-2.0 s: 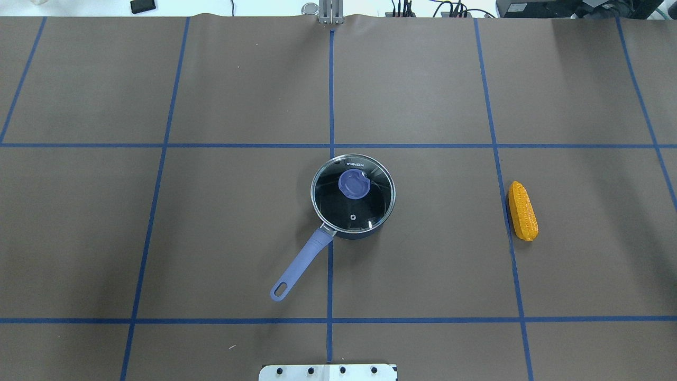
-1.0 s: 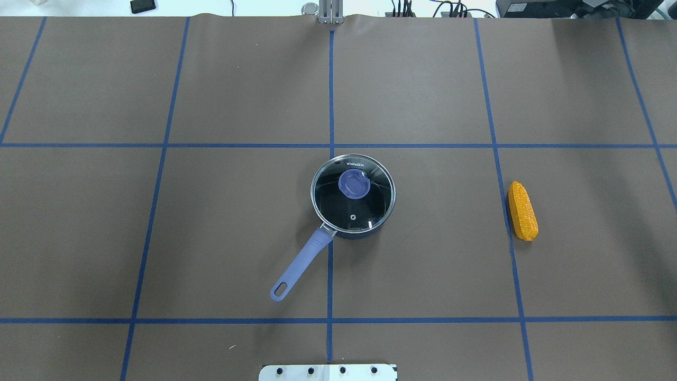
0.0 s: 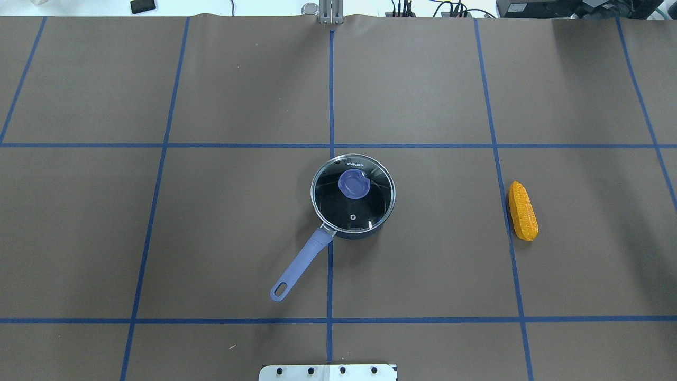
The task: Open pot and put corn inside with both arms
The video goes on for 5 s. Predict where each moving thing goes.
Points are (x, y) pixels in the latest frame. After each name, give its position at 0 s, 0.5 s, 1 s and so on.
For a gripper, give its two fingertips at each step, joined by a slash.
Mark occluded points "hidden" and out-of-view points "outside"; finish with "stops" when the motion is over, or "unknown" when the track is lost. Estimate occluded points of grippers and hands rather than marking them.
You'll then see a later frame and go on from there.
glass lid with blue knob: (353, 194) (353, 194) (353, 194) (353, 194) (353, 194) (353, 194) (353, 194) (353, 194) (353, 194) (332, 184) (306, 173)
robot's left gripper: outside (18, 84)/(57, 97) (157, 122)/(203, 124) (252, 153)/(300, 153) (313, 173)/(359, 174) (327, 187)/(371, 188) (330, 187)/(374, 187) (334, 184)/(375, 185) (335, 182)/(374, 183) (341, 182)/(371, 183) (338, 171)/(369, 172)
robot's right gripper: outside outside outside outside outside outside stops

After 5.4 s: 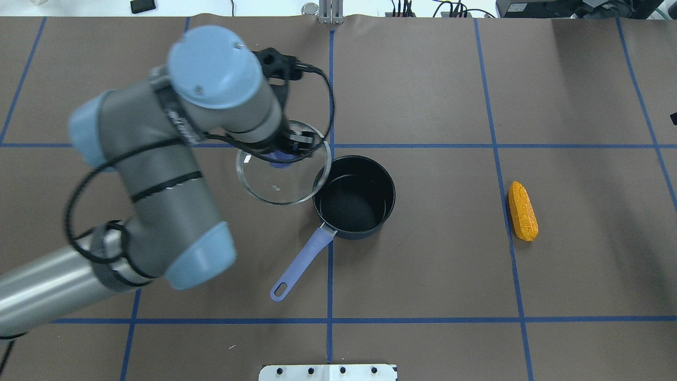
glass lid with blue knob: (284, 163) (124, 149) (22, 189) (1, 222) (11, 235) (31, 229) (42, 223) (47, 222) stops
robot's left gripper: (269, 149)/(301, 154) (105, 131)/(134, 144) outside/(14, 187) outside outside/(11, 239) (16, 215)/(37, 225) (25, 209)/(47, 220) (26, 206)/(52, 219) (24, 202)/(53, 218) outside outside
robot's right gripper: (675, 122)/outside (676, 122)/outside (676, 123)/outside (676, 123)/outside (676, 123)/outside (676, 123)/outside (675, 123)/outside (675, 123)/outside (674, 123)/outside (669, 124)/outside (644, 126)/outside

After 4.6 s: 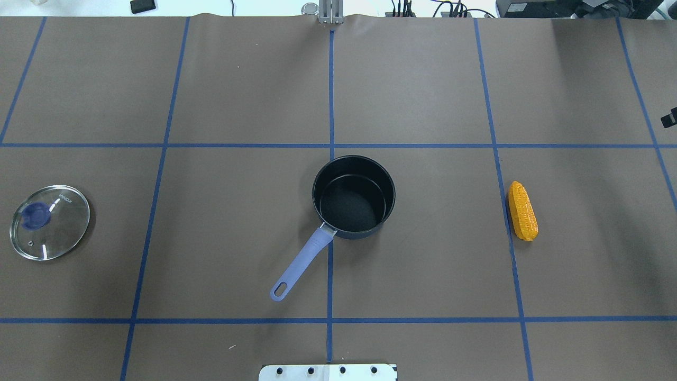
yellow corn cob: (523, 211) (523, 211) (523, 211) (523, 211) (522, 211) (516, 207) (481, 176) (431, 161) (373, 174) (352, 195) (345, 203)
robot's right gripper: (666, 125)/outside (628, 128)/(666, 122) (560, 162)/(599, 161) (508, 201)/(547, 199) (503, 213)/(539, 210) (508, 213)/(525, 212) (489, 186)/(506, 186) (416, 154)/(435, 155) (358, 173)/(377, 176) (340, 187)/(366, 192) (338, 171)/(380, 179)

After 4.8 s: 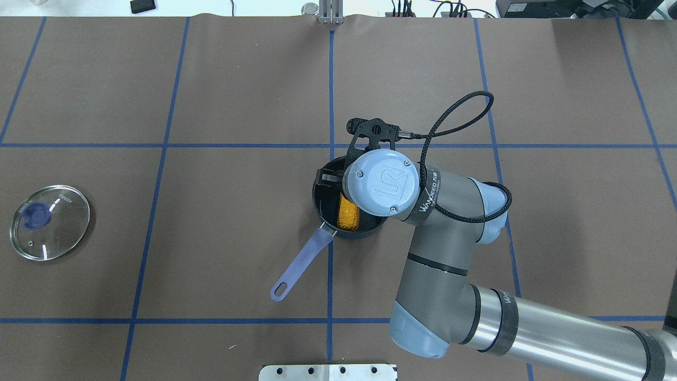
robot's right gripper: (332, 182)/(372, 190) (363, 147)/(406, 154) (472, 93)/(514, 88) (615, 90)/(655, 79) outside outside outside outside stops

